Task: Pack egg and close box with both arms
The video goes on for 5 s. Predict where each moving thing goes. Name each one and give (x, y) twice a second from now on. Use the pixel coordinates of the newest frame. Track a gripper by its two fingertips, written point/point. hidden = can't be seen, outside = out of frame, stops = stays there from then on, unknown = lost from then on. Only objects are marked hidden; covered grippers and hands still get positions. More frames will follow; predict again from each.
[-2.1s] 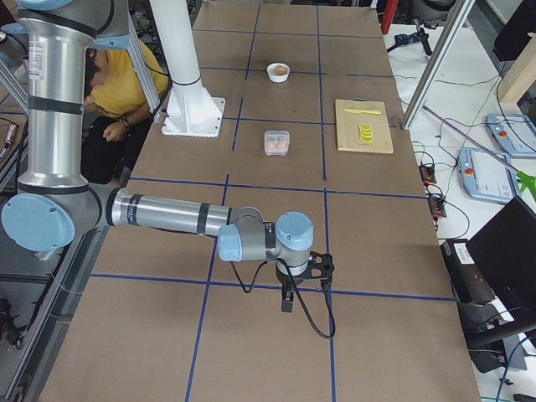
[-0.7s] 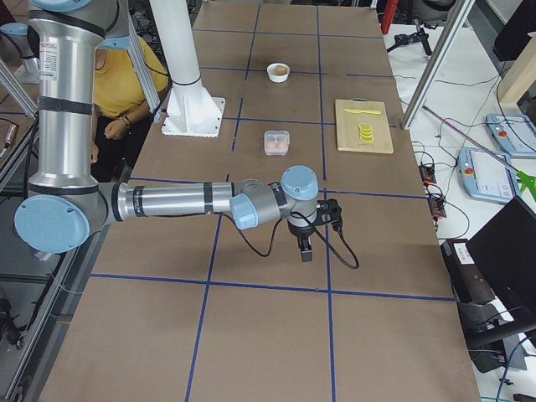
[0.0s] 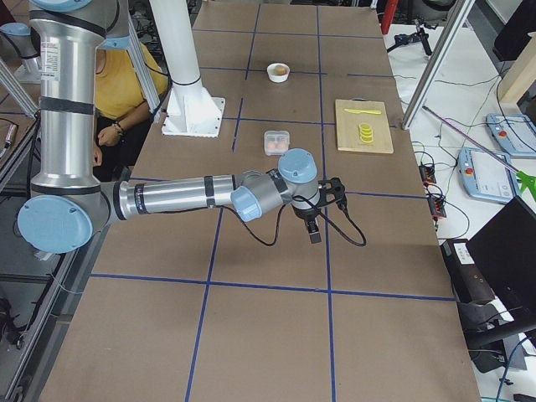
robot's left gripper: outside (315, 7)/(304, 9) (303, 27)/(293, 30) (290, 52)/(283, 56) (286, 58)/(280, 63) (283, 62)/(277, 67) (279, 67)/(273, 73) stops

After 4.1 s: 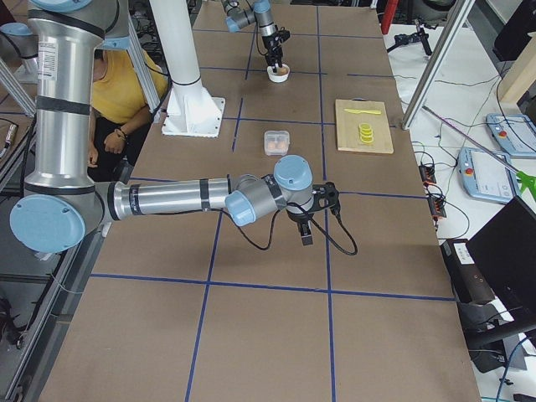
brown egg: (281, 70) (281, 71) (282, 71) (282, 71) (283, 71) (284, 71) (286, 70) (288, 67) (288, 76) (287, 85) (285, 97)
robot's left gripper: (279, 69)/(273, 74) (279, 70)/(274, 75) (280, 71)/(275, 76) (282, 73)/(277, 79) (283, 74)/(278, 79) (283, 74)/(279, 79) (285, 72)/(281, 76) (288, 63)/(283, 67) (290, 59)/(285, 61) (297, 72)/(296, 70) (281, 101)/(282, 97)

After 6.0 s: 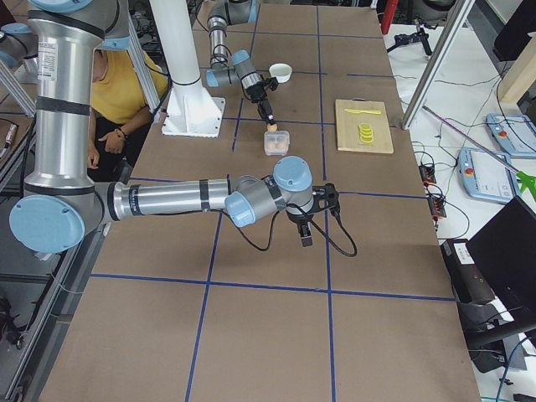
robot's left gripper: (270, 129)/(272, 127) (269, 131)/(271, 129) (269, 131)/(271, 129) (269, 130)/(271, 127) (268, 119)/(268, 118) (282, 94)/(279, 98) (308, 55)/(302, 63) (319, 17)/(311, 26) outside outside outside
robot's right gripper: (301, 215)/(307, 240) (301, 214)/(307, 240) (301, 214)/(307, 240) (301, 214)/(307, 240) (301, 214)/(307, 240) (302, 215)/(307, 241) (302, 214)/(308, 240) (302, 213)/(308, 239) (302, 212)/(308, 237) (300, 197)/(304, 222) (284, 172)/(285, 192)

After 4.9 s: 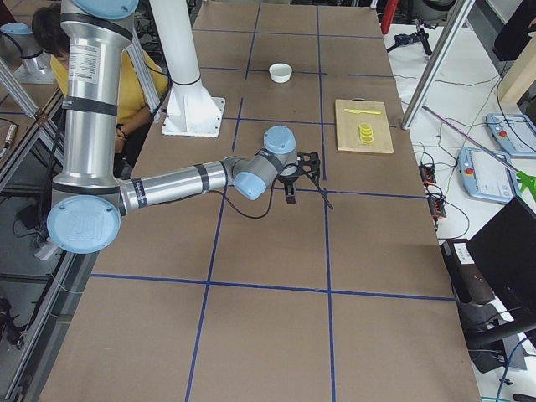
robot's right gripper: (290, 178)/(291, 200) (275, 153)/(275, 167) (275, 131)/(275, 131) (285, 149)/(285, 149) (296, 171)/(297, 179) (300, 202)/(307, 224) (285, 236)/(291, 263) (273, 248)/(277, 276) (271, 251)/(274, 278) stops

